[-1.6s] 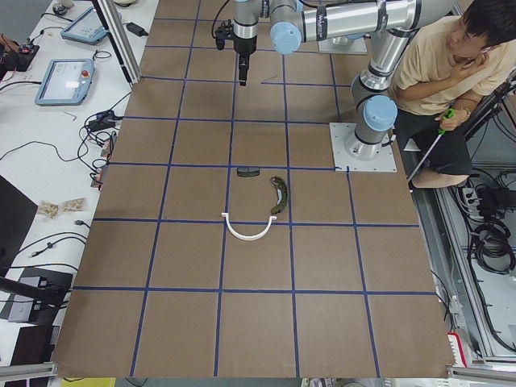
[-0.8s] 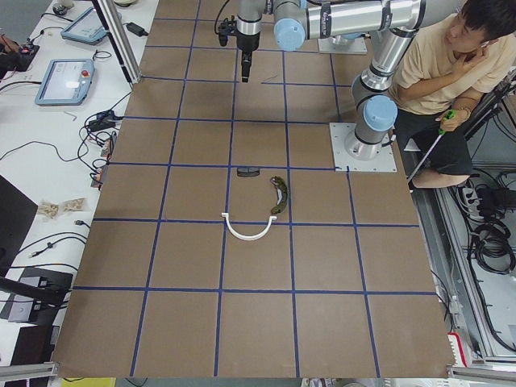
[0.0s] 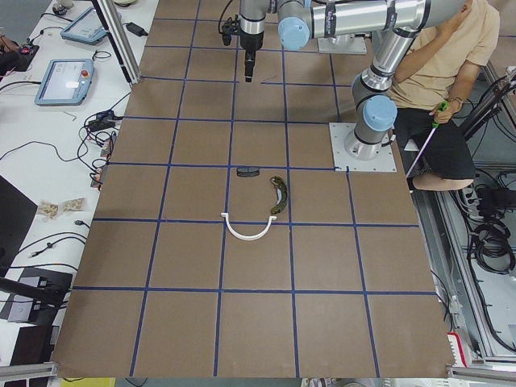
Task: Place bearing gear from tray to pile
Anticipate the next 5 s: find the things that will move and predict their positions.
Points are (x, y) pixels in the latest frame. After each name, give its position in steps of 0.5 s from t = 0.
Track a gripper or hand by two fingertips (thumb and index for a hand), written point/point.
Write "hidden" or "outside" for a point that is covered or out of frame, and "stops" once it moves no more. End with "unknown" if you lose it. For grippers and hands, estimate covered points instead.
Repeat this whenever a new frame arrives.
hand on the left: (463, 7)/(469, 2) (464, 7)/(471, 2) (465, 7)/(473, 2) (468, 20)/(476, 16) (473, 43)/(480, 45) (478, 67)/(484, 73) (468, 87)/(471, 97) (456, 99)/(457, 111) (462, 62)/(471, 67) (454, 31)/(468, 31) (450, 21)/(463, 19)
robot's left gripper: (249, 83)/(250, 67) (249, 83)/(250, 67) (249, 85)/(250, 69) (252, 90)/(253, 75) (251, 94)/(251, 78) (250, 94)/(251, 78) (250, 94)/(251, 78) (250, 94)/(250, 79) (249, 94)/(250, 78) (249, 94)/(250, 78) (254, 92)/(254, 76)

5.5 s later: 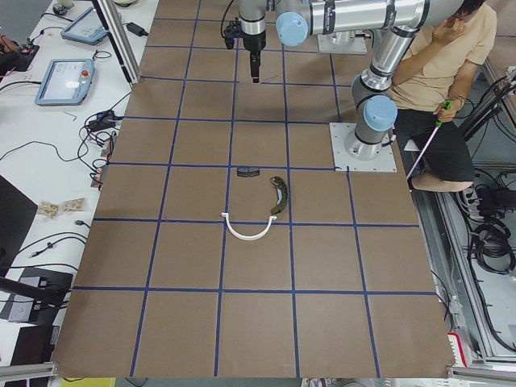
hand on the left: (450, 22)/(460, 19) (450, 22)/(460, 20) (450, 22)/(461, 21) (451, 21)/(463, 20) (451, 21)/(463, 20) (451, 21)/(463, 21) (453, 42)/(462, 46) (456, 85)/(458, 95) (457, 102)/(456, 116) stops
robot's left gripper: (256, 83)/(257, 67) (258, 85)/(258, 69) (258, 84)/(258, 68) (256, 86)/(257, 70) (255, 86)/(255, 70) (254, 87)/(254, 71) (257, 83)/(257, 67) (258, 84)/(261, 70) (260, 88)/(264, 75) (260, 92)/(265, 80) (262, 95)/(266, 83)
robot's right gripper: outside (244, 1)/outside (246, 29)/(245, 26) (260, 60)/(260, 57) (265, 80)/(266, 77) (256, 77)/(259, 68) (246, 41)/(243, 30) (246, 10)/(238, 1) outside outside outside

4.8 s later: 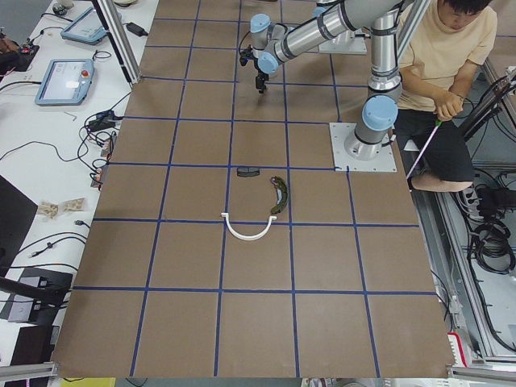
small black bearing gear: (264, 87) (264, 87) (256, 95) (247, 103) (238, 111) (241, 142) (245, 175) (246, 184) (247, 189) stops
small black bearing gear: hidden hidden hidden hidden hidden hidden hidden hidden (248, 29) (251, 55) hidden
robot's left gripper: (261, 94)/(266, 82) (262, 95)/(266, 85) (264, 92)/(265, 89) (259, 90)/(260, 87) (240, 110)/(241, 107) (240, 152)/(240, 147) (249, 180)/(249, 175) (249, 190)/(249, 185) (249, 192)/(250, 185) (240, 185)/(243, 165) (233, 159)/(236, 141)
robot's right gripper: outside outside outside outside outside outside outside (248, 4)/(245, 2) (247, 40)/(245, 38) (253, 64)/(251, 61) (259, 85)/(258, 81)

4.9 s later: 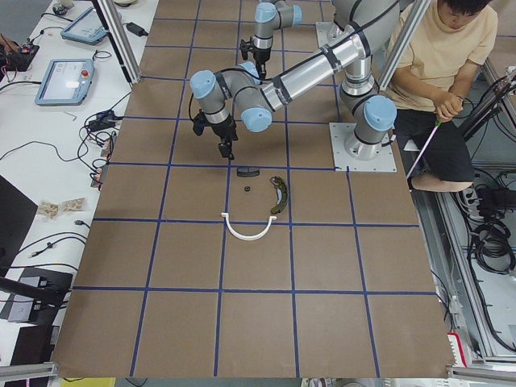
small black bearing gear: hidden hidden (264, 88) (264, 88) (264, 88) (263, 88) (260, 89) (258, 90) (247, 118) (236, 151) (235, 170)
robot's left gripper: (233, 161)/(236, 143) (231, 143)/(235, 126) (235, 113)/(239, 98) (246, 96)/(247, 82) (258, 96)/(259, 82) (263, 96)/(263, 83) (264, 95)/(264, 88) (258, 93)/(258, 90) (236, 112)/(237, 108) (233, 155)/(233, 151) (237, 176)/(237, 171)
robot's right gripper: (259, 84)/(258, 81) (246, 66)/(243, 56) (239, 21)/(235, 11) outside outside outside outside outside outside outside outside

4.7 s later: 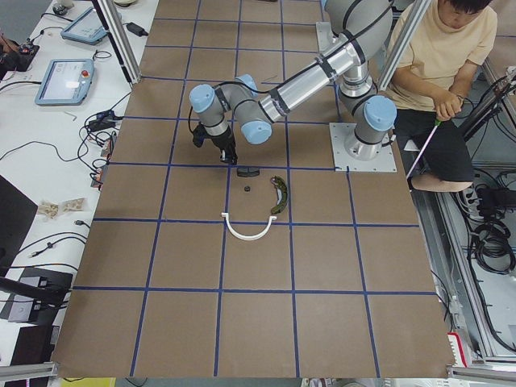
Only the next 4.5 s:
small black bearing gear: (232, 162) (236, 174) (239, 186) (242, 192) (245, 193) stops
hand on the left: (455, 102)/(453, 116) (454, 102)/(453, 116) (454, 102)/(452, 116) (453, 101)/(452, 116) (453, 101)/(451, 115) (452, 102)/(450, 116) (451, 103)/(449, 117) (448, 100)/(448, 115) (448, 97)/(448, 112) (448, 93)/(448, 110)
robot's left gripper: (235, 165)/(236, 160) (238, 183)/(239, 178) (241, 193)/(242, 188) (245, 194)/(246, 189) (248, 196)/(249, 191) (248, 197)/(249, 190) (244, 199)/(248, 180) (232, 164)/(236, 145) (233, 109)/(237, 92) (247, 77)/(251, 61)

